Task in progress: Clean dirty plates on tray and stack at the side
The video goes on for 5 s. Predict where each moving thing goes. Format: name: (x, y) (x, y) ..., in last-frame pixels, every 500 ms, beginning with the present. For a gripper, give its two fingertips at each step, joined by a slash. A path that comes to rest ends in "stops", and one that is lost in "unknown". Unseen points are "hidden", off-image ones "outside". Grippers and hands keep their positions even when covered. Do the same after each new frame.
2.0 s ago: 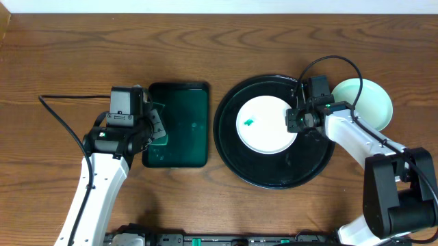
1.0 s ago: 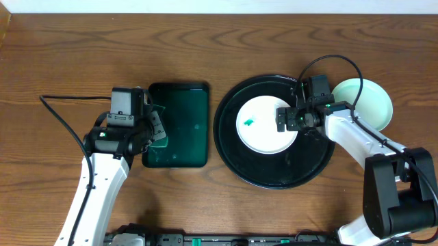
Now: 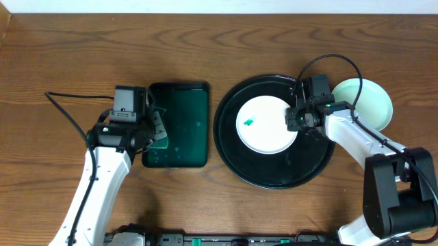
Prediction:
white plate: (267, 124) (267, 124) (266, 124) (266, 124) (261, 124) (258, 124) stops
green sponge: (157, 127) (161, 125) (162, 122) (198, 100) (238, 108) (244, 112) (242, 115) (242, 118) (241, 122) (243, 120) (246, 118)
robot's left gripper: (153, 127)/(154, 127) (158, 124)/(159, 124) (158, 122)/(159, 121) (196, 96)/(197, 96) (243, 105)/(244, 105) (243, 108)/(244, 108) (240, 109)/(241, 109) (237, 118)/(239, 118) (241, 120)/(242, 120) (252, 128)/(254, 127) (254, 109)/(256, 108)
robot's right gripper: (288, 120)/(295, 119) (293, 120)/(296, 120) (295, 121)/(295, 121) (294, 121)/(294, 121) (289, 122)/(289, 122) (287, 123)/(287, 123) stops

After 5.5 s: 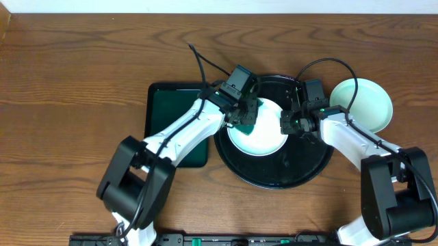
green sponge: (248, 117) (250, 118) (251, 119) (248, 121) (244, 123) (256, 123) (256, 116) (244, 119) (254, 126) (255, 121) (222, 116)
robot's left gripper: (247, 113)/(248, 113) (246, 116)/(248, 117) (266, 121)/(268, 121) (248, 111)/(250, 111) (244, 122)/(246, 121) (260, 131)/(261, 130) (250, 104)/(252, 104) (241, 119)/(243, 118) (254, 125)/(255, 125) (264, 109)/(265, 109) (214, 107)/(216, 107)

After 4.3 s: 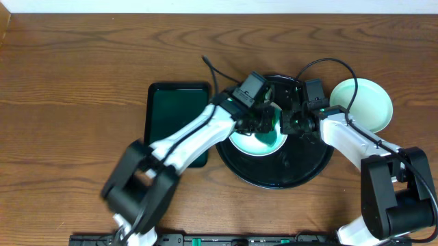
green sponge: (268, 126) (235, 113) (202, 119) (174, 123) (156, 124) (160, 127) (166, 132) stops
robot's left gripper: (269, 124)/(271, 124) (232, 105)/(233, 105) (194, 114)/(196, 114) (165, 120)/(167, 120) (147, 122)/(149, 121) (156, 124)/(157, 123) (164, 130)/(166, 129) (152, 131)/(175, 124) (99, 113)/(124, 96) (90, 119)/(115, 100) (90, 119)/(115, 100)

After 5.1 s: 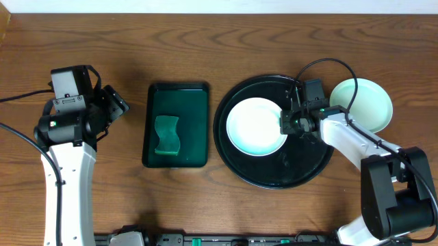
white plate: (257, 126) (257, 126) (257, 126) (257, 126) (257, 126) (257, 126) (257, 126) (269, 119) (253, 107) (219, 96) (191, 90)
robot's right gripper: (285, 123)/(285, 123) (285, 123)/(285, 123) (285, 123)/(285, 123) (285, 123)/(285, 123) (284, 123)/(286, 123) (282, 123)/(285, 123) (285, 123)/(285, 123) (303, 113)/(303, 113) (297, 96)/(297, 96) (245, 92)/(245, 92) (222, 82)/(222, 82)

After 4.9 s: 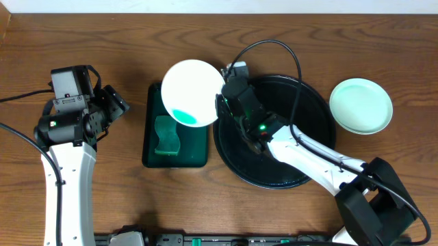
white plate: (194, 93) (179, 77) (172, 53) (174, 61) (172, 68) (172, 72) (178, 76) (205, 86) (295, 71) (374, 94) (365, 103)
robot's right gripper: (224, 86)/(224, 86) (209, 66)/(209, 66) (200, 55)/(200, 55) (193, 61)/(193, 61) (190, 65)/(190, 65) (190, 69)/(190, 69) (204, 73)/(204, 73) (223, 77)/(223, 77) (337, 75)/(337, 75) (406, 114)/(406, 114) (383, 114)/(394, 126)

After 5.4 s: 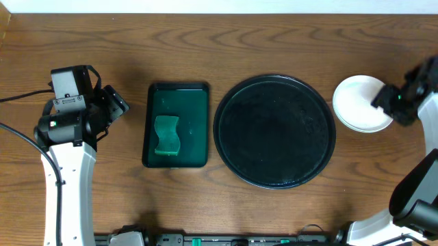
robot's right gripper: (372, 99)/(390, 110) (320, 90)/(352, 87) (318, 91)/(351, 87) (318, 91)/(351, 87) (318, 91)/(351, 87) (318, 91)/(351, 87) (321, 75)/(361, 65) (348, 101)/(404, 85) (367, 176)/(432, 163) (334, 176)/(383, 162) (332, 145)/(387, 132)

